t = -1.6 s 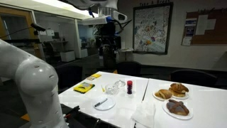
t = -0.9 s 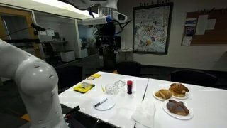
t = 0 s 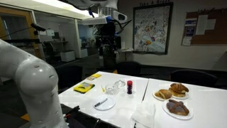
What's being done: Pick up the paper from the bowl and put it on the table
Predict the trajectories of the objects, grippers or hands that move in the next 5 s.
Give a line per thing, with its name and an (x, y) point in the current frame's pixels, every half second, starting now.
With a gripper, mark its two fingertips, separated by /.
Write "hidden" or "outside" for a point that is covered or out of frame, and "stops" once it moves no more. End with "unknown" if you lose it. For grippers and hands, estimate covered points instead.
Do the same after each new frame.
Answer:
gripper: (115, 58)/(102, 56) (115, 58)/(102, 56) (115, 58)/(102, 56) (120, 57)/(107, 56) (131, 59)/(117, 61) (127, 61)/(116, 63) (127, 60)/(116, 62) (126, 60)/(116, 62) (123, 62)/(113, 62) (118, 70)/(109, 67) (115, 74)/(107, 71)

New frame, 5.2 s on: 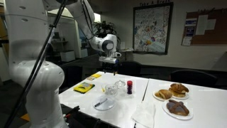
small white paper: (111, 89) (111, 89) (111, 89) (111, 89) (111, 89) (111, 89) (110, 89) (109, 88) (108, 88) (108, 86) (108, 84)
gripper: (115, 75)/(106, 73) (115, 75)/(106, 73) (115, 77)/(106, 76) (116, 80)/(108, 79) (116, 83)/(108, 81) (115, 85)/(110, 84) (113, 86)/(108, 85) (111, 87)/(107, 86) (110, 90)/(106, 89) (108, 92)/(107, 91) (109, 88)/(108, 87)

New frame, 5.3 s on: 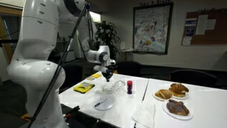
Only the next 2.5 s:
gripper: (108, 81)/(108, 81) (102, 76)/(101, 76) (102, 81)/(101, 81) (107, 84)/(105, 84) (108, 81)/(102, 81) (107, 76)/(99, 75)

